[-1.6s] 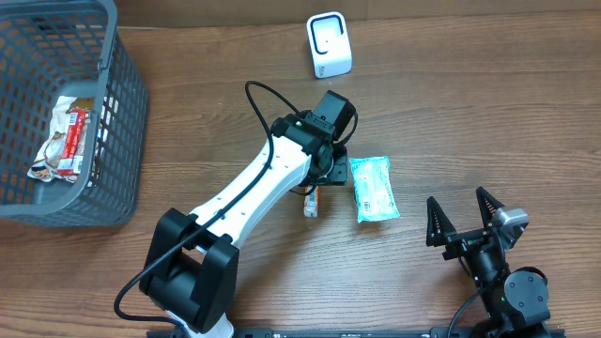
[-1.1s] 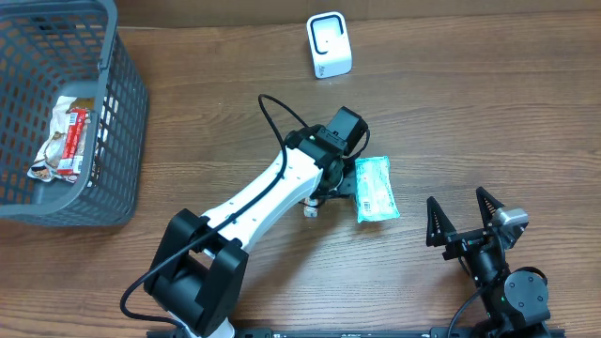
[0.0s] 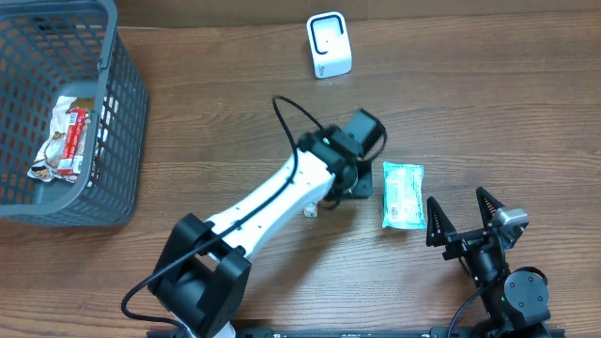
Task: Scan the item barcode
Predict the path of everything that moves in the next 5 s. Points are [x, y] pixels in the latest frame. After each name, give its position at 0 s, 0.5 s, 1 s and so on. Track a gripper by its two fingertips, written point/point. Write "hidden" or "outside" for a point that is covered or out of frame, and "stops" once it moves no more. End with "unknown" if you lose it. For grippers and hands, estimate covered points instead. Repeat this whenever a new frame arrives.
teal wipes packet: [403, 195] [403, 196] [403, 196] [403, 196] [403, 194] [381, 177] [359, 184] [353, 194] stops
robot's left gripper: [345, 192]/[361, 191] [357, 172]/[391, 170] [379, 184]/[411, 185] [385, 187]/[406, 188] [395, 184]/[396, 185] [383, 166]/[383, 166] [352, 175]/[353, 175] [342, 182]/[358, 181] [323, 143]/[360, 146] [211, 53]/[267, 63] [49, 47]/[114, 39]

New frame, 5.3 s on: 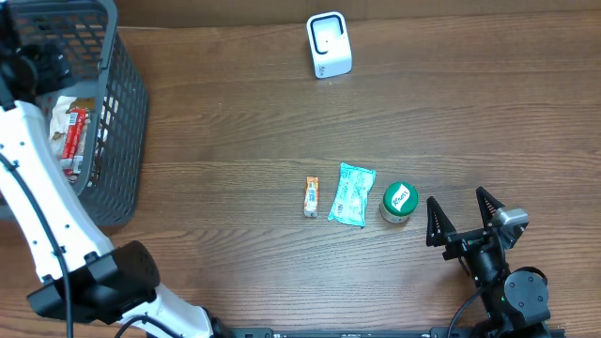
beige and brown snack pouch: [64, 139] [64, 139] [64, 139] [64, 139] [65, 139] [66, 139] [68, 139] [67, 132] [53, 95] [80, 90] [166, 133]
red stick packet: [71, 141] [71, 141] [71, 141] [71, 141] [71, 141] [71, 141] [72, 141] [72, 134] [59, 104] [84, 102] [166, 141]
robot's left gripper: outside/[51, 67] [9, 109]/[61, 93] [38, 118]/[85, 106] [62, 129]/[104, 121] [68, 132]/[110, 128] [67, 144]/[107, 138] [86, 142]/[87, 141] [89, 135]/[90, 135] [3, 61]/[5, 60] [105, 86]/[107, 85] [235, 132]/[237, 132]

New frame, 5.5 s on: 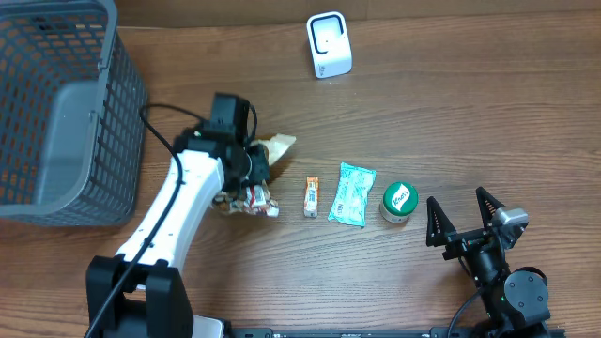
beige and brown snack pouch: [252, 177] [254, 186] [257, 196] stops
red stick packet: [248, 180] [252, 191] [255, 201] stops
robot's left gripper: [256, 176]/[257, 176] [258, 199]/[265, 197] [251, 201]/[271, 195] [249, 202]/[264, 198] [247, 208]/[260, 205] [256, 208]/[256, 208] [255, 208]/[259, 207] [214, 155]/[231, 150] [174, 163]/[217, 145] stops

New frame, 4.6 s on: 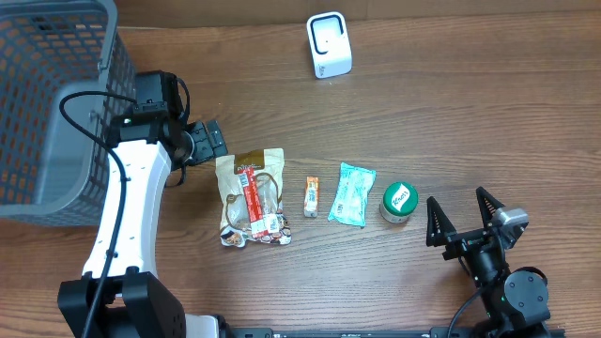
robot's right gripper: [432, 199]/[477, 190] [432, 199]/[477, 191] [459, 198]/[507, 194] [521, 199]/[585, 205] [491, 167]/[558, 176] [447, 165]/[503, 170] [408, 172]/[457, 177] [383, 194]/[429, 194] [384, 200]/[427, 200] [387, 204]/[421, 204] [388, 200]/[417, 198]

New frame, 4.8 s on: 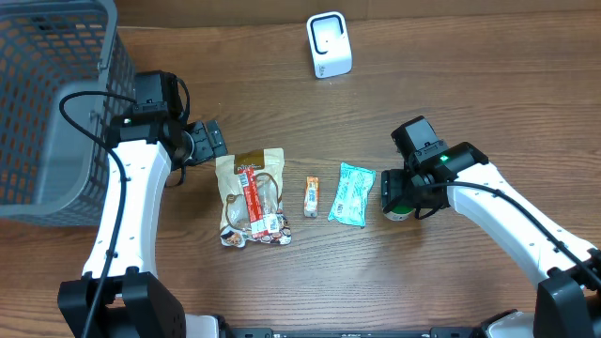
green-lidded Knorr jar: [399, 200] [402, 196] [406, 188] stops
robot's right gripper: [386, 200]/[418, 199] [390, 195]/[419, 193] [393, 188]/[421, 183] [390, 188]/[425, 181] [394, 187]/[421, 182] [390, 191]/[426, 181] [390, 189]/[432, 183] [387, 182]/[426, 180] [387, 186]/[426, 184] [391, 190]/[422, 188] [393, 194]/[422, 186]

